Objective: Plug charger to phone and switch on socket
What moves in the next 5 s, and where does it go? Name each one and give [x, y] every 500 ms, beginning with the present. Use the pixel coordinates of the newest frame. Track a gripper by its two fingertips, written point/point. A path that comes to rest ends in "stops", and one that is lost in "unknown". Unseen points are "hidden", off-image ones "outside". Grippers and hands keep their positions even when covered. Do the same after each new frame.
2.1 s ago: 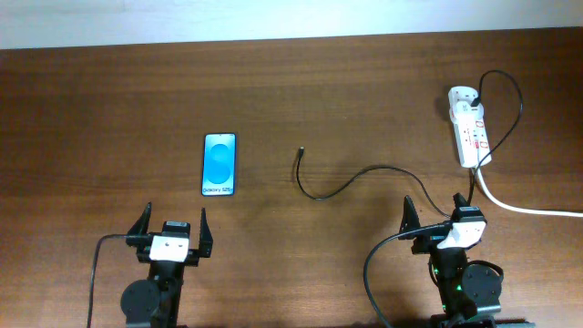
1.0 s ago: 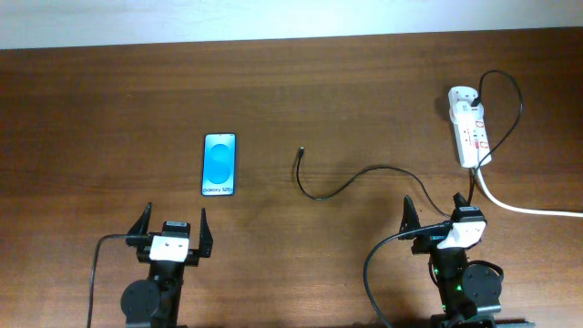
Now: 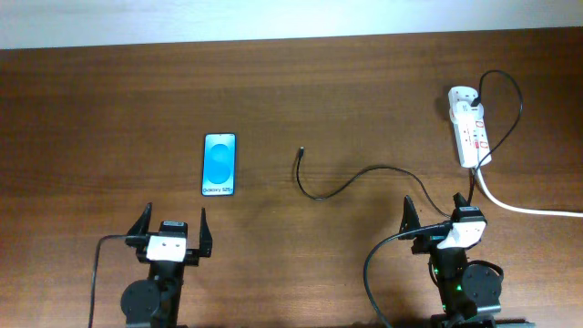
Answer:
robot's left gripper: [151, 206]/[202, 210] [149, 205]/[199, 203] [150, 200]/[199, 199] [150, 184]/[199, 182] [163, 158]/[209, 158] [174, 163]/[218, 162] [190, 144]/[233, 144] [199, 158]/[239, 158] [198, 157]/[237, 158] [200, 163]/[239, 164] [200, 163]/[239, 164]

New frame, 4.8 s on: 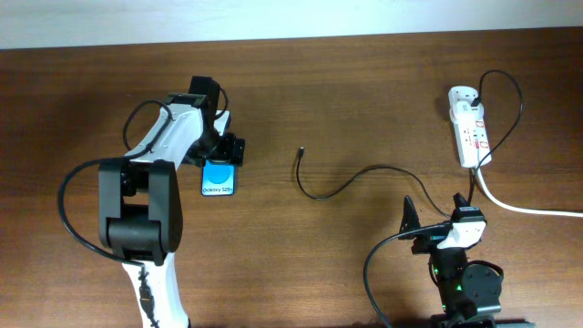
blue-screen smartphone: [219, 164] [218, 164] [218, 160] [232, 142] [260, 144] [257, 139] [255, 137] stops
robot's left gripper: [200, 163]/[239, 165] [201, 162]/[238, 163] [204, 163]/[234, 163] [215, 135]/[246, 131] [258, 146]/[279, 122] [253, 153]/[266, 119] [246, 154]/[256, 118] stops

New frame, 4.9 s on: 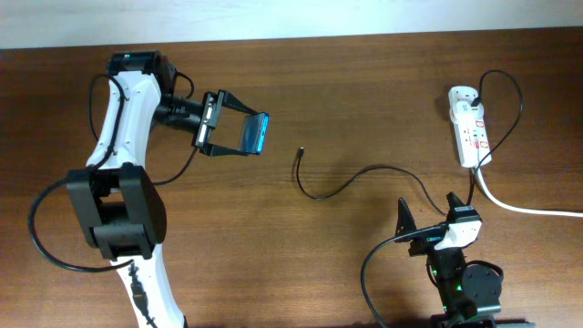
blue-screen smartphone: [254, 133] [254, 133] [254, 133] [253, 135] [252, 137] [252, 137] [252, 138] [248, 146] [261, 139] [288, 132] [308, 136]
robot's left gripper: [248, 151]/[257, 115] [248, 151]/[256, 115] [248, 151]/[256, 115] [246, 153]/[256, 117] [246, 154]/[255, 118] [246, 154]/[255, 118] [245, 154]/[255, 119] [238, 159]/[251, 126] [243, 146]/[263, 117] [272, 139]/[293, 111] [291, 145]/[311, 116]
robot's right gripper: [402, 199]/[448, 194] [402, 200]/[448, 194] [401, 200]/[447, 195] [401, 200]/[447, 195] [401, 200]/[447, 195] [395, 202]/[438, 195] [391, 200]/[433, 190] [368, 164]/[405, 153] [354, 167]/[382, 154] [348, 149]/[370, 156] [330, 140]/[343, 147]

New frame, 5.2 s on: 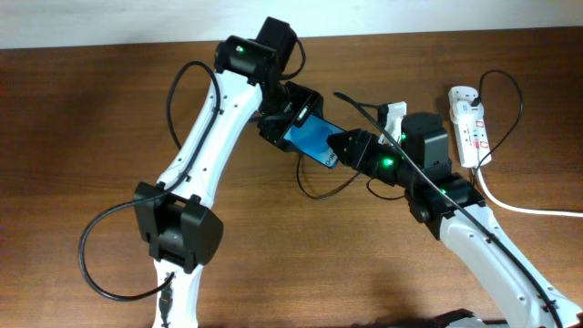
blue-screen smartphone: [314, 138] [322, 145] [319, 143] [318, 142] [334, 137] [356, 133] [379, 131] [393, 108] [374, 82] [353, 76] [344, 79]
robot's left gripper: [300, 149]/[321, 118] [310, 154]/[332, 125] [308, 153]/[329, 123] [307, 153]/[328, 124] [321, 137]/[322, 136] [309, 117]/[336, 99] [278, 102]/[303, 83] [282, 96]/[304, 84] [298, 97]/[308, 79] [304, 87]/[308, 69] [315, 83]/[324, 62]
robot's right gripper: [330, 139]/[342, 145] [324, 143]/[335, 147] [320, 140]/[330, 145] [319, 144]/[324, 146] [319, 150]/[319, 150] [381, 134]/[381, 135] [395, 153]/[395, 153] [397, 117]/[397, 118] [378, 81]/[378, 81] [346, 86]/[346, 87] [348, 82]/[348, 83]

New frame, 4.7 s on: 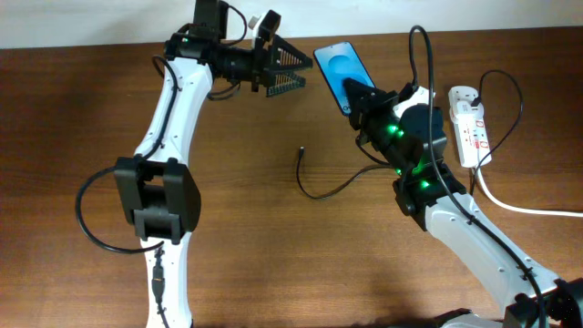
blue-screen smartphone: [346, 78] [342, 80] [338, 82] [333, 84] [334, 81] [321, 77] [286, 70] [247, 68] [236, 68] [244, 70] [251, 72]
robot's left gripper: [305, 81]/[312, 61] [319, 85]/[330, 65] [320, 79]/[332, 61] [326, 76]/[334, 61] [331, 72]/[334, 68] [333, 71]/[334, 69] [265, 60]/[265, 59] [229, 57]/[229, 56] [228, 56]/[228, 55] [243, 61]/[243, 60] [248, 62]/[248, 61]
robot's right gripper: [347, 83]/[347, 84] [348, 82]/[348, 83] [332, 93]/[332, 94] [333, 87]/[333, 88] [334, 84]/[334, 85] [329, 82]/[325, 97] [316, 100]/[319, 115] [296, 148]/[309, 153] [308, 131]/[327, 131] [308, 133]/[329, 133] [305, 139]/[327, 140]

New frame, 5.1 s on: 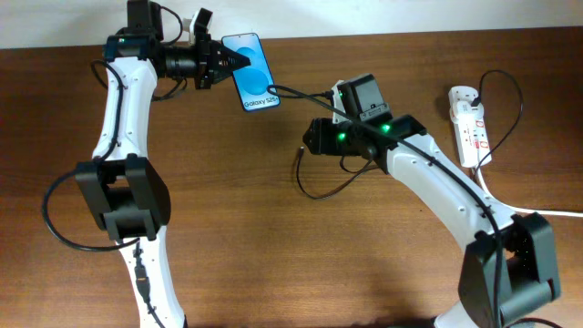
blue-screen smartphone: [251, 72] [213, 70] [217, 73] [217, 73] [218, 73] [221, 77] [261, 71] [267, 60] [267, 57] stops
black charging cable: [412, 175] [412, 175] [412, 175] [412, 175] [412, 175] [413, 171] [402, 165] [401, 157] stops
robot's left gripper: [248, 62]/[248, 61] [211, 62]/[211, 61] [213, 64]/[214, 63] [213, 64]/[214, 63] [214, 64]/[215, 63] [219, 68]/[219, 67] [265, 66]/[265, 65] [264, 47]/[264, 46] stops
robot's right gripper: [305, 138]/[325, 139] [300, 160]/[311, 163] [294, 163]/[302, 165] [298, 166]/[299, 166] [298, 166]/[299, 166] [307, 145]/[307, 145] [291, 152]/[291, 152] [279, 121]/[279, 121] stops

